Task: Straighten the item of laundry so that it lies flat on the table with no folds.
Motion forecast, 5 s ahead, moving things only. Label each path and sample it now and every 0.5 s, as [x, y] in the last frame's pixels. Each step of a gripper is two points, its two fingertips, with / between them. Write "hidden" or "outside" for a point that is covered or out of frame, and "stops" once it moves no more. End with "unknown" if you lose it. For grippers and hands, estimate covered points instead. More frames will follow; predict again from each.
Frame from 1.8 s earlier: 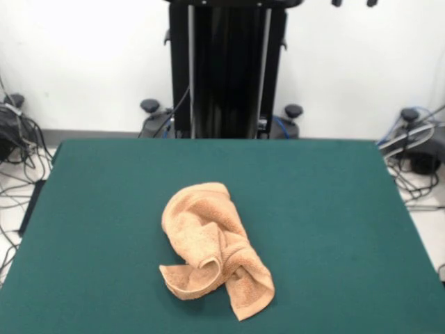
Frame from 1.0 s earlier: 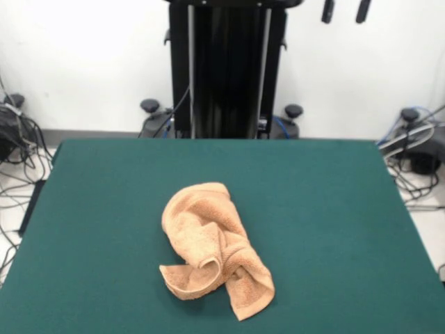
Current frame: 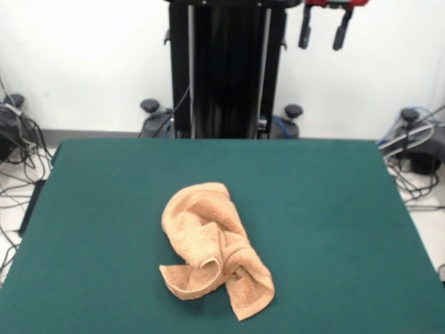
gripper: [335, 46]/[310, 46] [298, 48]/[273, 47] [269, 47]/[244, 45] [251, 55]/[227, 53] [255, 78]/[233, 77] [261, 90]/[240, 90] [264, 95]/[245, 96] [256, 95]/[236, 96] [249, 118]/[228, 119] [253, 146]/[231, 146] [251, 155]/[229, 155]

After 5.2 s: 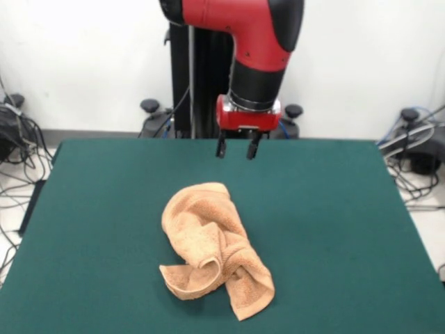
gripper: [250, 156]/[227, 156] [240, 167]/[218, 167] [234, 178]/[212, 178] [229, 193]/[207, 193] [219, 219]/[195, 218] [213, 230]/[188, 230] [209, 225]/[185, 225] [216, 219]/[193, 219] [218, 224]/[197, 224] stops

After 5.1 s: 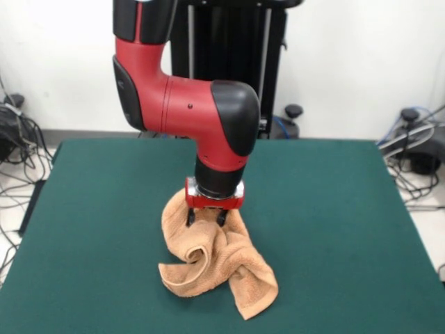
gripper: [219, 225]/[197, 226] [219, 226]/[198, 226] [219, 225]/[198, 226] [219, 225]/[198, 226] [219, 225]/[198, 226] [220, 224]/[199, 224] [225, 213]/[203, 214] [229, 203]/[207, 204] [230, 193]/[208, 194] [229, 192]/[206, 192] [227, 192]/[204, 192]

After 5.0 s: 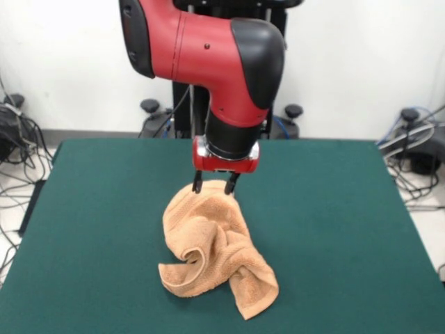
gripper: [227, 192]/[204, 191] [228, 184]/[206, 184] [233, 189]/[211, 189] [237, 192]/[216, 193] [238, 193]/[218, 193] [235, 195]/[216, 196] [230, 192]/[211, 194] [228, 192]/[209, 194] [221, 191]/[202, 192] [219, 189]/[199, 191] [206, 187]/[206, 187]

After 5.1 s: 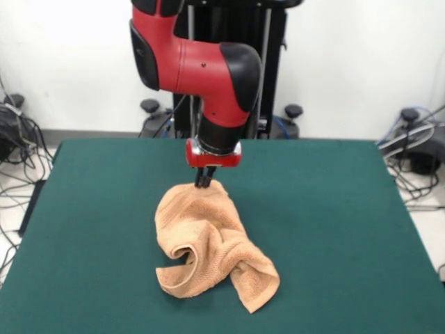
gripper: [206, 186]/[206, 186] [202, 183]/[202, 183] [202, 184]/[202, 184] [201, 184]/[201, 184] [203, 183]/[203, 183] [206, 188]/[206, 188] [206, 168]/[206, 168] [197, 145]/[197, 145] [202, 147]/[202, 147] [210, 148]/[196, 148] [215, 148]/[194, 148]

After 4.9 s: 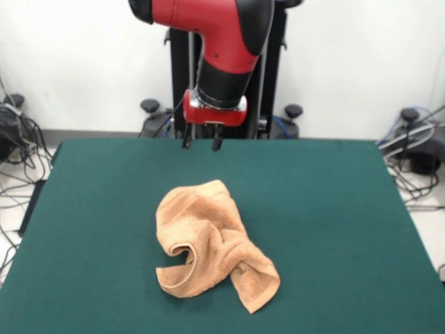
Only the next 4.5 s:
gripper: [215, 148]/[194, 148] [219, 157]/[199, 158] [222, 177]/[203, 178] stops

